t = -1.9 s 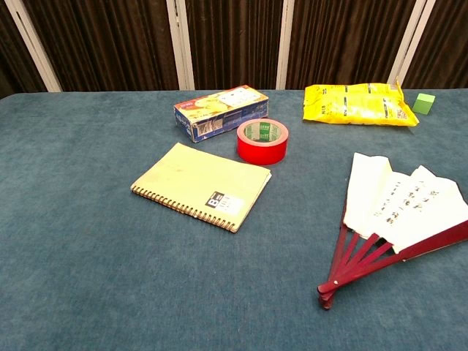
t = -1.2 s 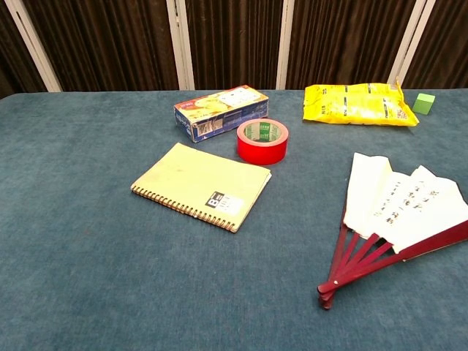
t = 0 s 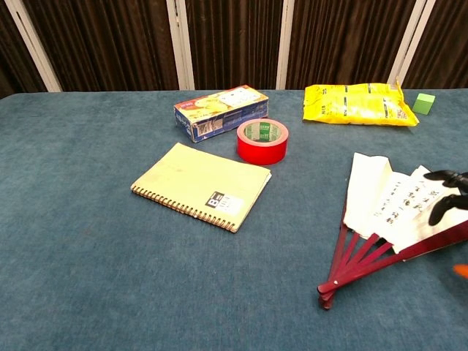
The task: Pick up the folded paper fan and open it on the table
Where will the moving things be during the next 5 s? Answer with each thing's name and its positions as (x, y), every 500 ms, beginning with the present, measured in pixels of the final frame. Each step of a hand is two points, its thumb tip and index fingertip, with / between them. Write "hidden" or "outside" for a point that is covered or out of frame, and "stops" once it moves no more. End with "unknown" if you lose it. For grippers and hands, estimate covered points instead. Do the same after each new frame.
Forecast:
folding paper fan with red ribs: (393, 217) (393, 217) (393, 217) (392, 213) (391, 209) (391, 204) (399, 192) (383, 162) (330, 102) (245, 87) (170, 98)
left robot hand: outside outside outside outside outside outside outside outside outside (0, 196)/(9, 98) (23, 196)/(44, 102)
right robot hand: (454, 268)/(432, 222) (428, 273)/(409, 233) (413, 268)/(400, 233) (408, 248)/(404, 219) (415, 241)/(411, 219) (418, 228)/(422, 212) (420, 205)/(433, 193) (403, 158)/(423, 149) (347, 89)/(365, 78) (263, 71)/(280, 58) (197, 80)/(215, 67)

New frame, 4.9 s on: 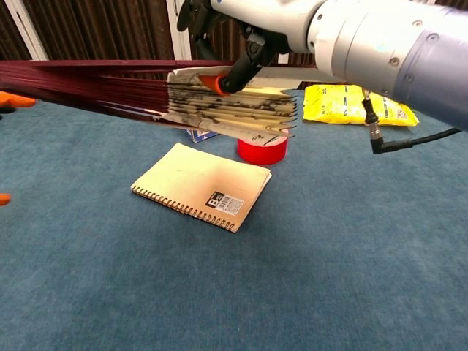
folding paper fan with red ribs: (174, 96) (153, 107) (148, 107) (156, 97) (157, 88) (126, 86) (137, 94) (151, 93) (154, 93) (166, 94) (163, 93)
left robot hand: (9, 197)/(33, 102) (78, 188)/(87, 101) (135, 173)/(133, 95) (169, 169)/(156, 94) (171, 147)/(154, 84) (156, 131)/(135, 80) (147, 163)/(133, 100) (132, 157)/(128, 74) (121, 151)/(126, 60) (107, 176)/(124, 92) (123, 192)/(137, 115)
right robot hand: (200, 78)/(218, 64) (185, 90)/(203, 75) (181, 89)/(201, 74) (191, 79)/(211, 63) (195, 71)/(215, 54) (159, 68)/(180, 49) (155, 63)/(171, 38) (176, 61)/(192, 38) (186, 60)/(203, 39) (198, 59)/(214, 37) (195, 59)/(210, 35)

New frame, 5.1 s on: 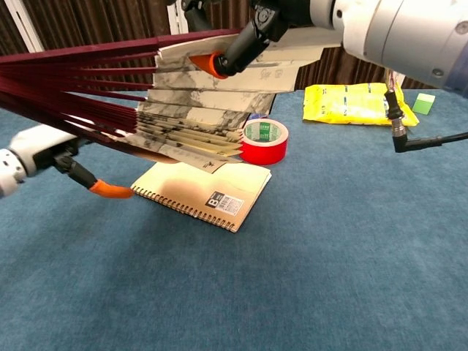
folding paper fan with red ribs: (159, 93) (150, 89) (172, 75) (194, 51) (212, 72) (228, 95) (228, 114) (262, 120) (322, 124) (340, 106) (311, 110)
left robot hand: (131, 193)/(143, 117) (162, 166)/(150, 130) (135, 142)/(121, 117) (86, 91)/(61, 73) (66, 90)/(39, 79) (71, 101)/(50, 92) (75, 112)/(58, 104) (72, 147)/(99, 70) (48, 129)/(75, 39) (39, 148)/(69, 64) (22, 206)/(54, 114)
right robot hand: (191, 59)/(206, 35) (180, 56)/(196, 31) (215, 48)/(231, 24) (282, 36)/(300, 19) (323, 54)/(342, 39) (344, 89)/(345, 69) (378, 112)/(342, 77) (426, 93)/(413, 55) (467, 84)/(450, 48) (467, 48)/(461, 18) (458, 2)/(435, 0)

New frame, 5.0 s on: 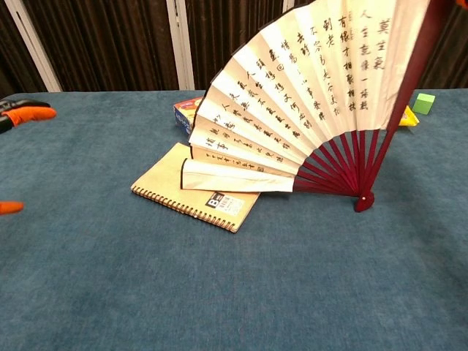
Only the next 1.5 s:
folding paper fan with red ribs: (311, 110) (287, 146) stops
left robot hand: (22, 206)/(54, 114) (10, 216)/(41, 123) outside outside

